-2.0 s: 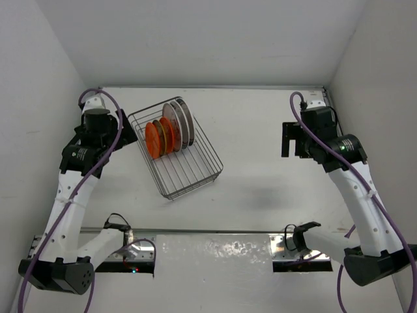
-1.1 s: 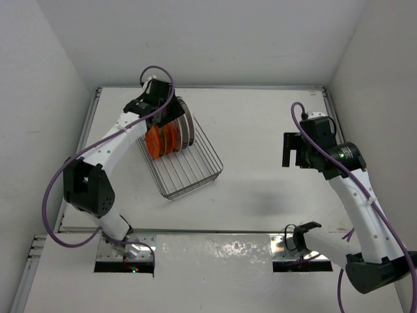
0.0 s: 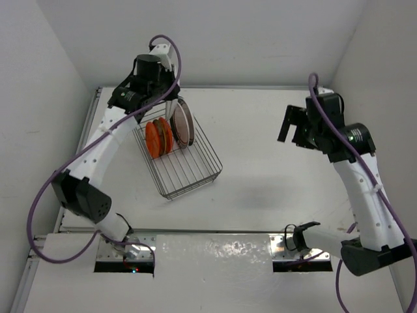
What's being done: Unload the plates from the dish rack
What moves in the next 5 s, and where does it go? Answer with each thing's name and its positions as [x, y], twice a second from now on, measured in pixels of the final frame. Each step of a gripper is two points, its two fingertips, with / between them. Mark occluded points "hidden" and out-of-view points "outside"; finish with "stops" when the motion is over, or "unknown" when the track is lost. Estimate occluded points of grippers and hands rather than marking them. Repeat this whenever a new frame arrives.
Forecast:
white plate with red characters: [171, 96] hidden [236, 118] [260, 114] [273, 118] [278, 121] stops
white plate with green rim: [180, 125] [180, 125] [180, 125] [180, 125] [180, 125] [180, 125] [180, 125] [180, 125] [180, 125] [180, 124] [176, 113]
robot's left gripper: [179, 89]/[180, 89] [234, 127]/[235, 129] [243, 129]/[244, 130] [235, 116]/[253, 139] [163, 82]/[189, 76] [176, 105]/[191, 98] [178, 113]/[185, 108] [177, 111]/[186, 106] [177, 109]/[183, 105] [183, 112]/[185, 111] [182, 95]/[183, 95]
robot's right gripper: [282, 135]/[310, 141] [249, 84]/[270, 99] [248, 118]/[263, 126] [275, 122]/[275, 123] [281, 116]/[293, 127] [293, 141]/[312, 154] [291, 144]/[312, 157] [290, 144]/[310, 157] [285, 144]/[306, 156] [283, 144]/[304, 155] [281, 126]/[303, 137]

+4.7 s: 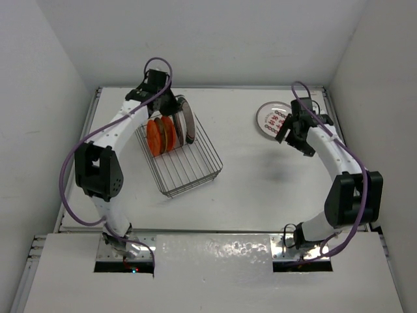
white plate with green rim: [179, 122] [174, 106] [215, 104] [248, 108] [270, 117] [276, 120] stops
white plate with green rim: [186, 121] [187, 120] [187, 120] [187, 120] [187, 120] [187, 120] [187, 120] [187, 120] [188, 115] [190, 105] hidden
robot's left gripper: [181, 110]/[182, 109] [182, 91]/[183, 91] [237, 117]/[238, 118] [235, 104]/[251, 127] [181, 93]/[208, 97] [175, 100]/[200, 96] [176, 110]/[199, 103] [188, 109]/[197, 105] [193, 108]/[194, 108] [207, 90]/[208, 90] [251, 124]/[252, 125]
robot's right gripper: [283, 142]/[305, 153] [273, 97]/[295, 111] [246, 86]/[264, 102] [251, 113]/[252, 114] [291, 121]/[291, 122] [284, 117]/[295, 133] [282, 134]/[299, 147] [274, 138]/[297, 147] [279, 128]/[303, 138] [269, 92]/[290, 107] [257, 93]/[278, 108]

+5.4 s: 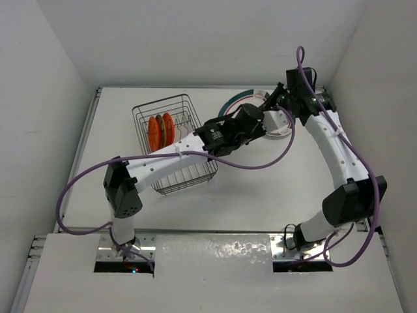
white plate with green rim: [245, 110] [267, 118] [277, 118] [273, 114] stops
small orange plate: [154, 134] [154, 134] [154, 134] [154, 134] [154, 134] [154, 134] [150, 120] [195, 116] hidden hidden [245, 143]
robot's left gripper: [252, 120]/[255, 125] [186, 106]/[211, 112] [151, 107]/[177, 103] [147, 123]/[170, 114] [153, 126]/[168, 120] [154, 129]/[161, 126] [155, 119]/[156, 119] [199, 107]/[200, 108] [230, 126]/[231, 127] [233, 138]/[235, 140] [230, 128]/[241, 140]
robot's right gripper: [258, 110]/[260, 111] [289, 135]/[289, 136] [284, 120]/[288, 131] [283, 126]/[297, 142] [270, 132]/[290, 144] [269, 142]/[291, 152] [268, 135]/[290, 145] [246, 87]/[264, 102] [239, 116]/[250, 124] [243, 131]/[244, 131] [261, 140]/[261, 140]

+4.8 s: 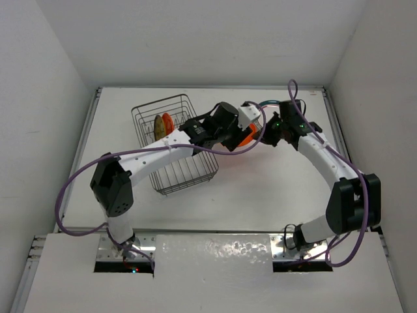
small orange plate: [242, 134] [248, 155] [250, 162] stops
small yellow patterned plate: [160, 133] [160, 133] [160, 133] [160, 133] [158, 113] [183, 96] hidden hidden hidden [249, 142] [252, 159]
robot's left gripper: [231, 131]/[239, 141] [189, 109]/[212, 112] [152, 120]/[166, 113] [164, 125]/[166, 123] [160, 108]/[161, 108] [226, 106]/[227, 106] [241, 128]/[241, 129] [246, 136]/[246, 137] [251, 137]/[253, 141] [218, 117]/[241, 131] [159, 106]/[183, 101]
robot's right gripper: [254, 136]/[254, 136] [265, 159]/[265, 159] [268, 156]/[287, 168] [271, 152]/[291, 163] [272, 138]/[293, 150] [254, 95]/[271, 111] [251, 117]/[267, 133] [261, 112]/[274, 127] [254, 126]/[255, 127] [271, 148]/[272, 148] [266, 155]/[275, 159]

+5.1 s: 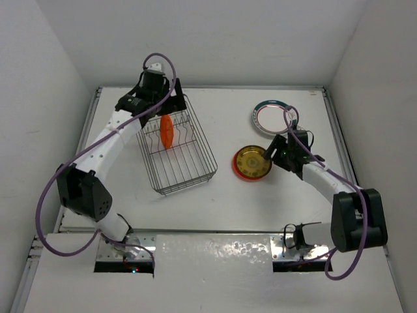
small orange plate: [167, 131] [167, 131] [164, 129] [159, 105] hidden hidden [260, 145] [252, 161] stops
wire dish rack: [174, 144] [174, 144] [172, 146] [162, 151] stops
robot's left gripper: [161, 110]/[184, 104] [168, 121]/[182, 115] [169, 123]/[170, 123] [176, 100]/[177, 100] [236, 143]/[237, 144] [246, 134]/[252, 146] [199, 124]/[221, 138] [160, 110]/[187, 110] [141, 128]/[167, 122] [104, 140]/[131, 128] [99, 150]/[126, 137]
robot's right gripper: [263, 155]/[276, 161] [271, 148]/[294, 156] [275, 144]/[298, 153] [266, 116]/[285, 131] [248, 106]/[264, 123] [248, 131]/[249, 132] [265, 145]/[266, 146] [250, 160]/[269, 164] [273, 154]/[299, 154] [312, 146]/[345, 149] [316, 157]/[350, 159]

